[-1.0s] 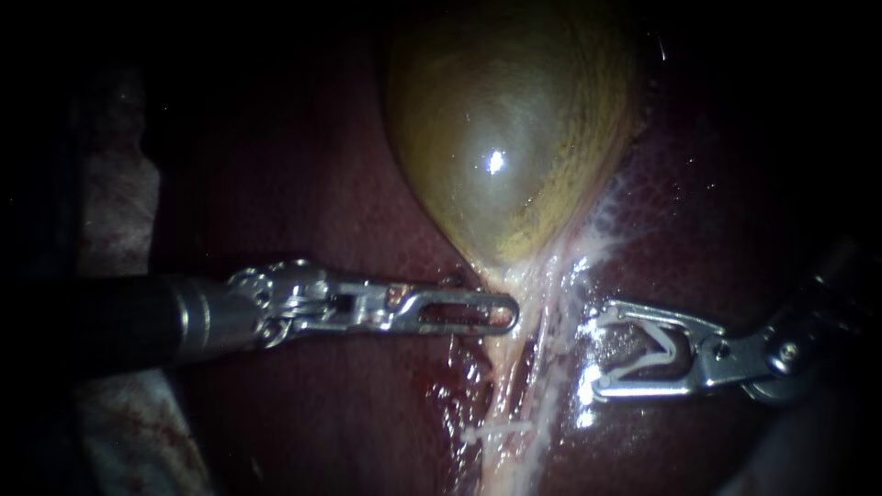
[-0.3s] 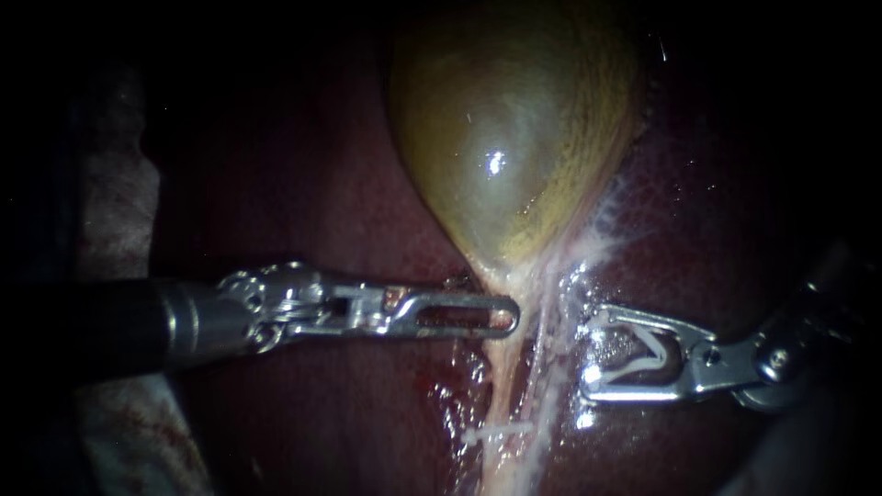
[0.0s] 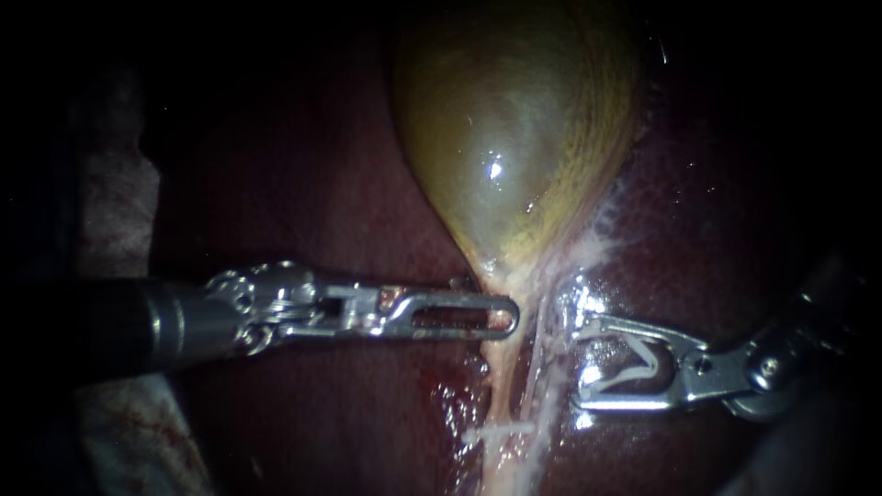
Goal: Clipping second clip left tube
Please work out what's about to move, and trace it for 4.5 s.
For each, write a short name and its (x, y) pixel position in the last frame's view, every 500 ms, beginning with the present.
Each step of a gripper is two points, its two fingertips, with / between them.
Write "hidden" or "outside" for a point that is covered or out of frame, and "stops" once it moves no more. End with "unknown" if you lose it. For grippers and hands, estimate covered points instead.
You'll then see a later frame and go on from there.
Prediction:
white surgical clip: (620, 361) (609, 378) (587, 380) (567, 385) (547, 389) (515, 395) (502, 401) (499, 409) (496, 418) (495, 424)
right gripper: (583, 318)/(576, 405) (569, 336)/(568, 422) (554, 342)/(547, 422) (538, 347)/(527, 423) (521, 353)/(507, 425) (488, 361)/(477, 429) (475, 368)/(467, 433) (471, 382)/(465, 433) (467, 398)/(463, 431) (464, 411)/(462, 430)

